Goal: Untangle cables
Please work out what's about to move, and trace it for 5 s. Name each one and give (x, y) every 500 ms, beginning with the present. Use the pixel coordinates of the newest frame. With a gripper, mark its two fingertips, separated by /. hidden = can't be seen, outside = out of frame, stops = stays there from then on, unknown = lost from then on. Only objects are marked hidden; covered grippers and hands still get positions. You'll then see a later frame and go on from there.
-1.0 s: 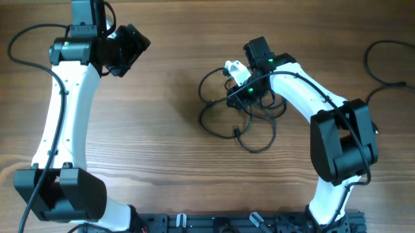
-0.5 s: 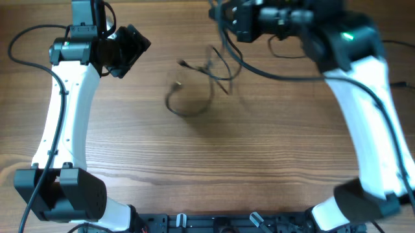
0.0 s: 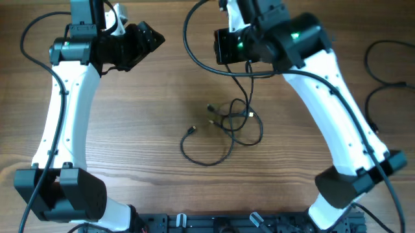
black cable: (241, 99) (252, 97) (253, 97) (239, 92) (223, 86) (258, 73) (309, 55) (361, 36) (383, 29) stops
black cable: (220, 133) (224, 128) (224, 128) (193, 118) (154, 105) (143, 99) (151, 104) (159, 109) (166, 113) (174, 116) (175, 116)
robot's left gripper: (146, 53)/(164, 39) (191, 94)/(207, 87) (226, 110)/(239, 105) (225, 98)/(225, 98) (130, 76)/(131, 76) (104, 93)/(104, 93) (112, 96)/(112, 96) (146, 90)/(146, 90) (181, 78)/(182, 78) (159, 90)/(178, 70) (103, 118)/(121, 91)
robot's right gripper: (217, 47)/(217, 47) (246, 40)/(246, 40) (245, 47)/(246, 47) (246, 48)/(246, 48) (260, 52)/(261, 52) (342, 43)/(342, 43) outside outside outside (243, 31)/(271, 34) (198, 60)/(222, 54)

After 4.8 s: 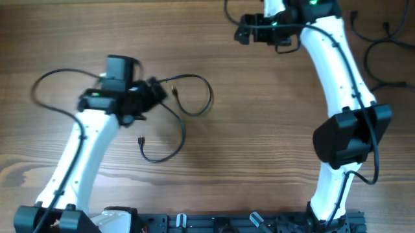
black cable: (175, 116) (175, 116) (181, 107) (197, 83) (379, 89) (379, 107) (379, 112) stops
robot's left gripper: (140, 111)/(165, 93) (81, 134)/(93, 103) (81, 136)/(93, 105) (87, 130)/(101, 100) (144, 99)/(167, 79) (151, 98)/(176, 80) stops
robot's right gripper: (235, 37)/(263, 38) (156, 112)/(173, 99) (159, 109)/(167, 105) (205, 49)/(205, 49) outside (394, 72)/(413, 100) (289, 63)/(324, 51) (284, 57)/(316, 51) (292, 110)/(333, 94) (276, 130)/(310, 114) (275, 131)/(308, 115)

